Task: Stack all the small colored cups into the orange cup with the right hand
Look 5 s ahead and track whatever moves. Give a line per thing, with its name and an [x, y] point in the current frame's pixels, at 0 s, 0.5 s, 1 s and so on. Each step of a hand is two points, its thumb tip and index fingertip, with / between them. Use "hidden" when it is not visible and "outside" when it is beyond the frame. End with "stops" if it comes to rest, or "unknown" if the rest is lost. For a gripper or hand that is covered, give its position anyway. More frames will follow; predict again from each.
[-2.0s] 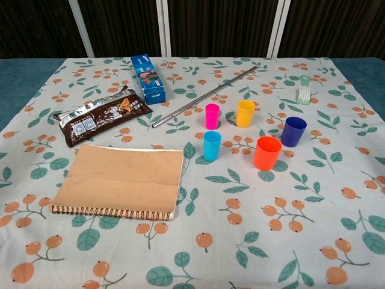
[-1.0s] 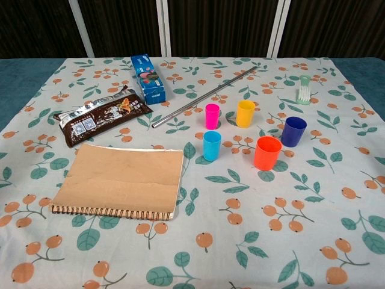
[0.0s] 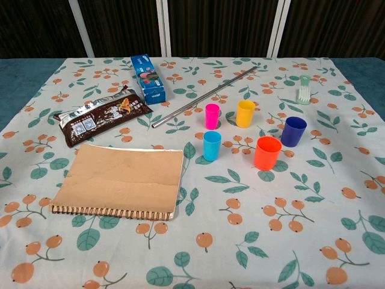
dark blue cup: [294, 132] [294, 132] [294, 132] [294, 132] [294, 132] [293, 131] [292, 129] [288, 119] [278, 120] [274, 131] [268, 152]
right robot hand: outside [351, 118]/[327, 84] [322, 123]/[305, 97] [305, 129]/[292, 110] [300, 134]/[288, 117] [297, 135]/[287, 118] [295, 131]/[286, 116] [292, 122]/[281, 106] [282, 124]/[269, 107] [279, 135]/[266, 118] [280, 144]/[256, 112]

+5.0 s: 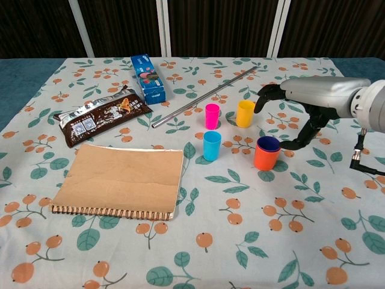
yellow cup: [245, 114] [245, 114] [245, 114] [245, 114] [245, 114] [245, 114] [245, 114] [245, 115] [245, 107] [256, 90] [274, 112]
right robot hand: [280, 144]/[256, 112] [278, 119]/[259, 90] [265, 96]/[251, 72] [259, 105]/[248, 85] [257, 115]/[249, 98] [250, 117]/[245, 101] [244, 115]/[240, 103] [245, 117]/[242, 104] [245, 108]/[241, 95] [257, 92]/[249, 76] [279, 116]/[267, 99]

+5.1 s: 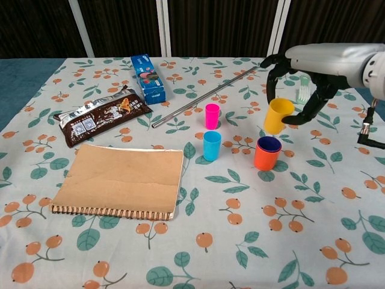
yellow cup: [278, 116] [273, 131] [268, 150] stops
light blue cup: [212, 146] [212, 146] [212, 146] [212, 146] [212, 146] [212, 146] [212, 146] [213, 146] [214, 137] [254, 119] [274, 122]
right robot hand: [283, 120]/[271, 104] [278, 136]/[266, 119] [276, 149]/[251, 113] [247, 133]/[223, 101] [217, 140]/[199, 116] [218, 146]/[205, 127] [216, 147]/[205, 131] [214, 149]/[206, 134] [215, 139]/[208, 125] [256, 121]/[247, 106] [278, 125]/[267, 110]

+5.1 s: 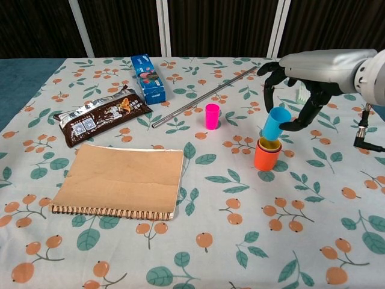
light blue cup: [276, 124] [279, 135] [268, 149] stops
pink cup: [212, 116] [212, 116] [212, 116] [212, 116] [212, 116] [212, 116] [212, 117] [212, 117] [211, 117] [212, 113] [236, 105]
right robot hand: [280, 126]/[269, 112] [283, 138]/[273, 124] [265, 136]/[241, 101] [221, 118]/[205, 87] [208, 117]/[199, 93] [210, 118]/[205, 101] [212, 120]/[208, 105] [211, 120]/[208, 106] [210, 120]/[208, 106] [209, 116]/[207, 103] [235, 108]/[230, 95]

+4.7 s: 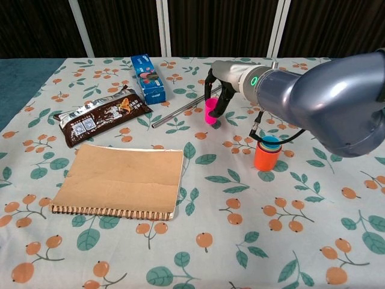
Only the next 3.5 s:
pink cup: [212, 111] [252, 101] [280, 106] [278, 125] [276, 135] [272, 144] [269, 149] [269, 149]
right robot hand: [209, 114]/[207, 100] [252, 105]/[245, 91] [283, 110]/[272, 97] [281, 129]/[271, 116] [280, 137]/[269, 120] [282, 125]/[261, 90] [283, 119]/[256, 72] outside

